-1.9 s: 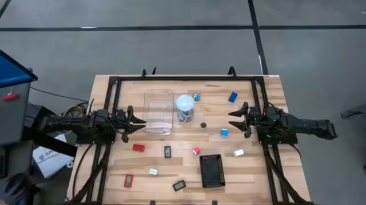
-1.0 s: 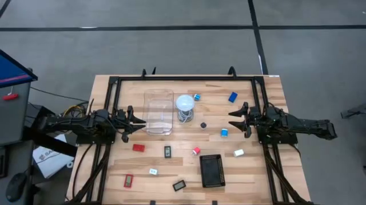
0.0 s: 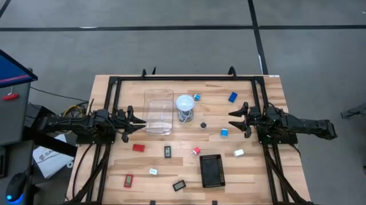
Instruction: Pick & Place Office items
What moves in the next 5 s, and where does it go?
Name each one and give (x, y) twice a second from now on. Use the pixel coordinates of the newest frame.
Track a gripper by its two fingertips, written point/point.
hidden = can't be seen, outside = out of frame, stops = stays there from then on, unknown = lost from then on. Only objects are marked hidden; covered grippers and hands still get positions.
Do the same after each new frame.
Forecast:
robot's left gripper: (146, 123)/(146, 126) (143, 118)/(143, 121) (143, 116)/(141, 118) (150, 114)/(150, 114) (146, 107)/(145, 108) (131, 93)/(129, 94) (116, 79)/(113, 82) (107, 61)/(105, 65) (103, 62)/(102, 67) (137, 87)/(135, 92) (126, 137)/(124, 145)
robot's right gripper: (228, 122)/(228, 114) (228, 122)/(228, 114) (228, 122)/(228, 114) (231, 113)/(230, 108) (240, 104)/(235, 103) (253, 94)/(247, 93) (267, 89)/(260, 86) (278, 87)/(269, 83) (277, 88)/(268, 84) (276, 88)/(267, 84) (282, 87)/(272, 83)

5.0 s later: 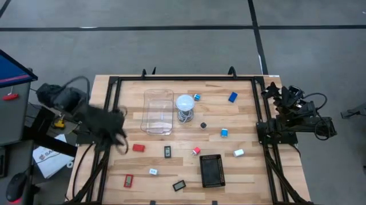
red digital thermometer: (138, 147) (138, 147) (138, 147) (138, 148) (139, 149) (143, 153) (151, 162) (178, 152) (203, 147) (211, 163) (212, 165)
robot's left gripper: (126, 137)/(124, 145) (121, 155)/(120, 166) (129, 147)/(129, 157) (136, 142)/(135, 152) (136, 144)/(134, 153) (138, 151)/(138, 156) (148, 160)/(146, 166) (175, 144)/(174, 150) (202, 144)/(202, 151) (208, 161)/(207, 168) (208, 163)/(208, 170)
robot's right gripper: (282, 87)/(272, 83) (290, 86)/(279, 81) (286, 86)/(276, 81) (275, 86)/(266, 82) (276, 86)/(267, 81) (276, 86)/(267, 82) (277, 88)/(267, 83) (277, 89)/(267, 85) (276, 89)/(265, 85) (267, 93)/(257, 90) (267, 93)/(257, 90)

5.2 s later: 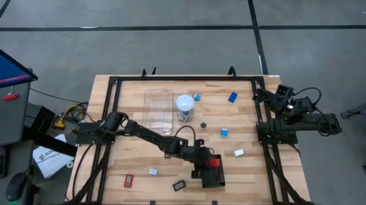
red digital thermometer: (129, 181) (129, 181) (129, 181) (129, 181) hidden hidden hidden hidden hidden hidden (144, 172)
robot's left gripper: (209, 160)/(208, 167) (209, 160)/(209, 168) (200, 158)/(199, 166) (145, 167)/(147, 174) (119, 181)/(126, 184) (129, 177)/(136, 179) (126, 176)/(133, 178) (125, 175)/(135, 178) (126, 176)/(134, 179) (126, 177)/(131, 178) (144, 167)/(147, 169)
robot's right gripper: (267, 93)/(257, 89) (267, 93)/(258, 89) (268, 93)/(258, 90) (268, 93)/(258, 90) (272, 90)/(262, 86) stops

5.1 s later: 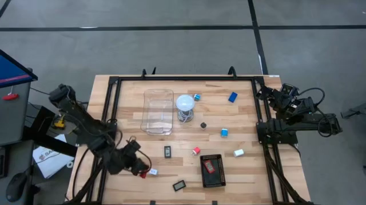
red digital thermometer: (144, 172) (178, 155) (201, 147) (206, 154) (211, 160) (214, 162) stops
robot's left gripper: (147, 164)/(149, 167) (179, 142)/(180, 146) (213, 141)/(213, 147) (215, 158)/(215, 164) (215, 162)/(215, 168) (214, 158)/(214, 167) (210, 153)/(210, 163) (167, 173)/(164, 184) (173, 183)/(171, 198) (176, 182)/(179, 195) (177, 179)/(181, 193)
robot's right gripper: (273, 90)/(262, 86) (272, 90)/(263, 86) (272, 90)/(263, 86) (272, 91)/(263, 86) (270, 91)/(261, 86) (266, 91)/(258, 86) (267, 91)/(258, 86) (267, 93)/(258, 88) (267, 94)/(257, 89) (269, 98)/(258, 94) (270, 99)/(258, 96)

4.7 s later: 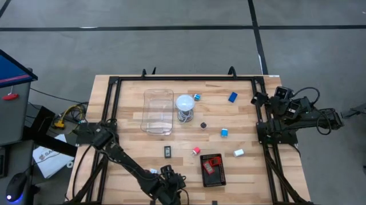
black digital thermometer: (179, 186) (179, 186) (179, 184) (195, 170) (210, 155) (219, 168) (212, 170) stops
robot's left gripper: (177, 178)/(181, 192) (176, 180)/(180, 193) (175, 182)/(178, 189) (187, 171)/(189, 177) (209, 148)/(211, 154) (217, 164)/(218, 170) (211, 165)/(212, 171) (210, 164)/(212, 172) (205, 156)/(206, 166) (168, 147)/(176, 154) (166, 150)/(175, 151)

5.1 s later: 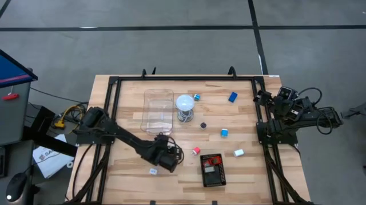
robot's left gripper: (166, 149)/(174, 150) (164, 149)/(172, 150) (163, 153)/(172, 153) (163, 156)/(169, 156) (171, 160)/(176, 161) (188, 159)/(190, 163) (206, 163)/(208, 168) (211, 172)/(213, 178) (211, 173)/(214, 182) (207, 155)/(209, 164) (155, 127)/(157, 134)
robot's right gripper: (274, 99)/(262, 94) (273, 99)/(262, 94) (274, 99)/(262, 94) (274, 99)/(262, 95) (274, 100)/(262, 95) (274, 99)/(262, 95) (274, 99)/(262, 95) (274, 100)/(262, 96) (274, 101)/(262, 96) (269, 102)/(258, 97) (234, 113)/(229, 110)

